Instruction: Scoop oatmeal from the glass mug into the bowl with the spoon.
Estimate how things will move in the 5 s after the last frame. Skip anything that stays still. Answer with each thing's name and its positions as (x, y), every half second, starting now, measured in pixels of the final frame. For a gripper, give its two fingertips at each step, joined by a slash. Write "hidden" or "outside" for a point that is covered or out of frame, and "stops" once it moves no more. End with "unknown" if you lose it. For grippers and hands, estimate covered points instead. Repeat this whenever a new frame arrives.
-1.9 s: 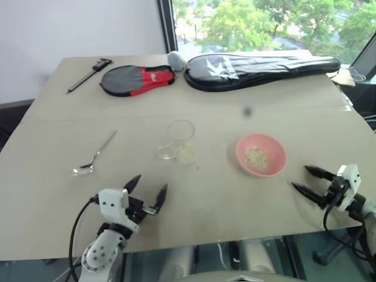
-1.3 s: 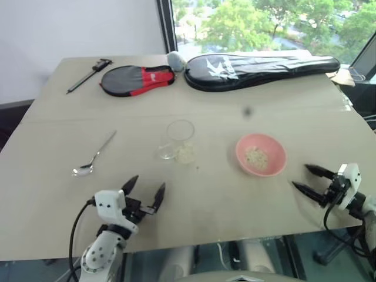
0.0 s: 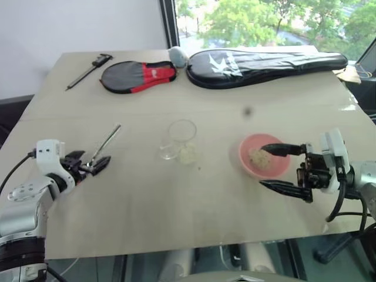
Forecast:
metal spoon: (96, 153) (91, 154) (79, 119) (166, 63) (185, 81) (187, 82) (216, 80) (235, 89) (241, 90) (240, 91) (229, 90)
left gripper: (85, 152)/(110, 156) (91, 155)/(95, 156) (78, 120)/(83, 121) (166, 65)/(169, 70) (188, 78)/(190, 82) (190, 80)/(193, 83) (116, 53)/(132, 63) (138, 132)/(150, 139) (151, 147)/(163, 155) (159, 141)/(166, 146) (170, 130)/(174, 133)
right gripper: (260, 182)/(261, 148) (258, 180)/(262, 147) (253, 152)/(261, 125) (206, 87)/(221, 72) (199, 47)/(201, 43) (202, 47)/(204, 45) (239, 46)/(240, 43) (260, 61)/(261, 58) (266, 62)/(268, 59) (263, 63)/(265, 60) (252, 55)/(254, 52)

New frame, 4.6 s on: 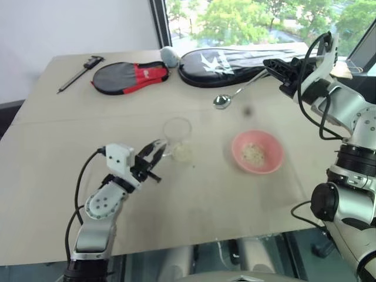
metal spoon: (239, 91) (226, 90) (216, 112) (210, 130) (208, 133) (222, 118) (237, 107) (245, 103) (249, 102) (259, 102) (271, 103)
glass mug: (177, 140) (186, 145) (194, 140) (200, 138) (201, 138) (209, 131) (217, 129) (219, 127) (219, 126) stops
left gripper: (160, 140)/(166, 144) (172, 127)/(176, 130) (183, 118)/(186, 121) (189, 116)/(191, 119) (191, 117)/(194, 120) (197, 114)/(200, 117) (204, 110)/(207, 114) (206, 108)/(208, 111) (206, 106)/(208, 109) stops
right gripper: (263, 63)/(264, 60) (249, 54)/(251, 51) (228, 77)/(230, 74) (213, 103)/(215, 100) (213, 106)/(214, 103) (233, 87)/(235, 84) (254, 75)/(256, 72) (267, 72)/(268, 69) (275, 77)/(277, 74) (288, 80)/(290, 77) (304, 85)/(306, 81)

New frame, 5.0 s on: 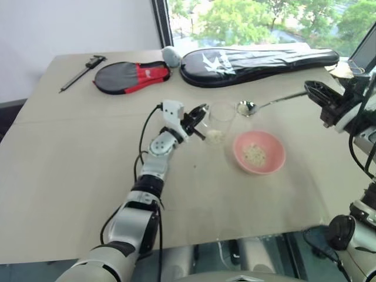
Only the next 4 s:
metal spoon: (271, 103) (287, 129) (281, 137) (267, 132) (246, 122) (225, 112) (210, 127) (211, 123) (214, 123)
glass mug: (218, 123) (215, 122) (214, 122) (213, 122) (210, 123) stops
left gripper: (206, 104)/(208, 107) (203, 104)/(205, 106) (202, 103)/(204, 106) (199, 105)/(202, 107) (196, 106)/(198, 109) (192, 108)/(195, 111) (190, 109)/(193, 112) (184, 111)/(195, 120) (166, 127)/(179, 136)
right gripper: (304, 85)/(306, 81) (319, 112)/(320, 108) (299, 110)/(301, 107) (278, 102)/(279, 99) (259, 91)/(260, 88) (239, 80)/(241, 76) (233, 70)/(237, 66) (233, 68)/(236, 63) (274, 105)/(290, 100)

